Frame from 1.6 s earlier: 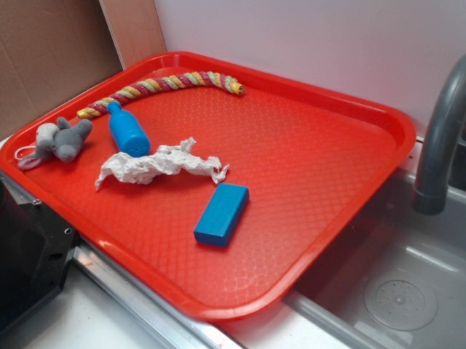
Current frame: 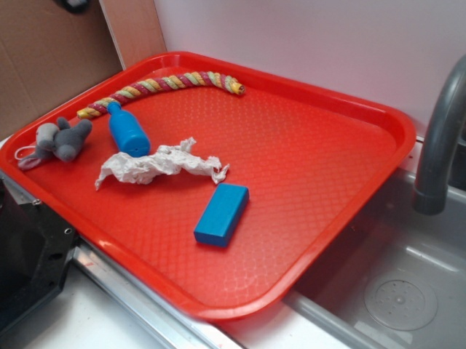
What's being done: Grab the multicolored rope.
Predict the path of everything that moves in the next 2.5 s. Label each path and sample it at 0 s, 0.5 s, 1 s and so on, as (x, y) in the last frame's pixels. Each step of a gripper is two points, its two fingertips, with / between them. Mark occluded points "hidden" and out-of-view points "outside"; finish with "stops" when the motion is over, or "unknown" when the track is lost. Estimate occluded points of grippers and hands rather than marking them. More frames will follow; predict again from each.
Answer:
robot's right gripper: (63, 2)/(84, 14) (121, 41)/(133, 63) (135, 82)/(144, 105) (156, 81)/(164, 103) (164, 89)/(168, 103) (157, 92)/(158, 101)

